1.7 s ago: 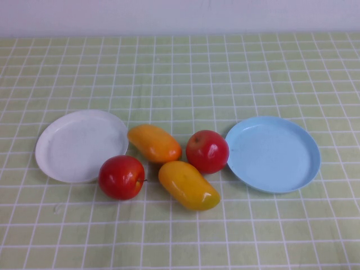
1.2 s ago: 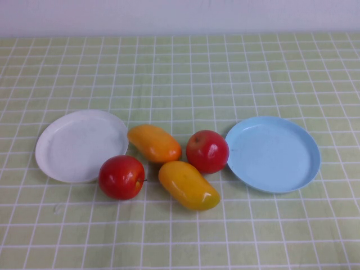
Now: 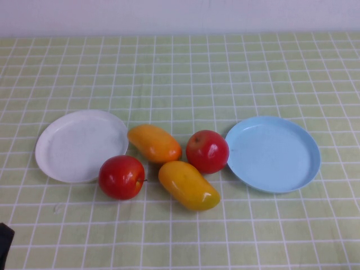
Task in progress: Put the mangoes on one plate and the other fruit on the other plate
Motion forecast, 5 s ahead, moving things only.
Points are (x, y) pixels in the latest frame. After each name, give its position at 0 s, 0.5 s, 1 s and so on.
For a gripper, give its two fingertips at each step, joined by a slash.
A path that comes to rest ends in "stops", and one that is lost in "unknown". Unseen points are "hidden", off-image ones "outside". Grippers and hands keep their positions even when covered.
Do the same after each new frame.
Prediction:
red apple with stem: (121, 177) (121, 177) (121, 177) (121, 177) (120, 177) (118, 178) (117, 176) (116, 172) (84, 159) (54, 146) (60, 141)
robot's left gripper: (2, 235)/(2, 235) (48, 206)/(48, 206) (91, 163)/(91, 163) (117, 163)/(131, 170) (96, 161)/(131, 168) (101, 162)/(136, 168) (102, 166)/(137, 172) (104, 166)/(134, 171) (56, 127)/(88, 133) (39, 131)/(70, 136) (44, 122)/(79, 129)

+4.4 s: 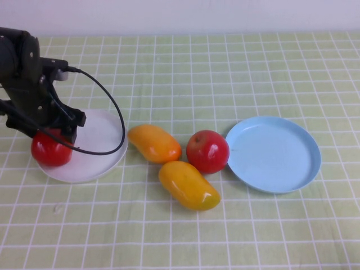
red apple with stem: (53, 146) (60, 143) (62, 134) (72, 132) (75, 112) (79, 116) (84, 130) (85, 120) (88, 131) (75, 128) (66, 116)
robot's left gripper: (38, 133)/(69, 138) (45, 128)/(79, 135) (41, 115)/(77, 122) (66, 125)/(101, 125) (52, 108)/(87, 115) (68, 104)/(100, 109) (70, 119)/(103, 122) (68, 115)/(101, 118) (79, 128)/(112, 126) (65, 118)/(98, 122) (56, 102)/(89, 111)

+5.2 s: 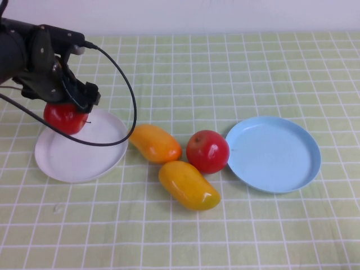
red apple with stem: (66, 115) (70, 136) (71, 140) (83, 123) (81, 126) (76, 144) (79, 139) (83, 115) stops
robot's left gripper: (54, 97)/(88, 106) (54, 119)/(90, 125) (57, 135)/(92, 143) (80, 95)/(110, 106) (68, 108)/(102, 117) (64, 139)/(99, 145) (79, 105)/(108, 117) (76, 87)/(109, 99) (97, 109)/(131, 118) (139, 108)/(171, 119) (177, 121)/(207, 135)

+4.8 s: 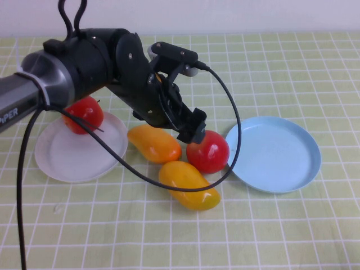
red apple: (208, 151) (208, 151) (207, 151) (207, 150) (208, 150) (203, 140) (139, 132) (79, 148) (83, 150) (104, 139) (108, 135)
robot's left gripper: (169, 122)/(199, 137) (188, 122)/(218, 136) (187, 129)/(214, 141) (191, 135)/(218, 147) (192, 140)/(219, 151) (193, 137)/(216, 147) (132, 104)/(161, 117) (45, 136)/(77, 148) (61, 139)/(95, 151) (49, 116)/(88, 126) (39, 143)/(40, 143)

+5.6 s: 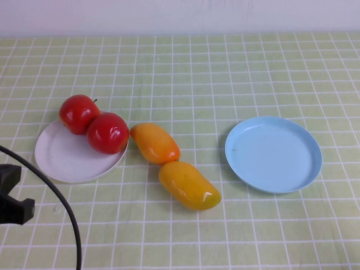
robot's left gripper: (11, 173)/(12, 173) (11, 142)/(11, 142) outside outside outside stops
robot's right gripper: outside outside outside outside outside outside outside outside outside (271, 194)/(272, 194) (177, 186)/(208, 166)

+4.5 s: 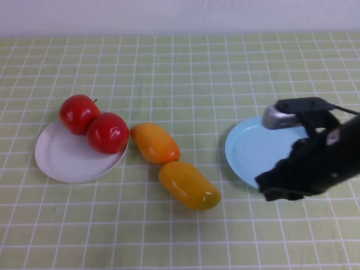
yellow mango: (188, 186) (188, 186) (189, 185) (191, 182) (219, 159) (263, 142) (262, 150) (253, 153) (250, 155) (255, 154) (256, 154)
robot's right gripper: (271, 194)/(272, 194) (177, 186)/(208, 166) (169, 192)/(196, 169) (177, 201)/(198, 180) (187, 167)/(213, 153) (244, 151)/(272, 146) (241, 142)/(277, 135) (173, 130)/(202, 114) (140, 149)/(159, 125) (142, 161)/(161, 138) (150, 169)/(166, 150)

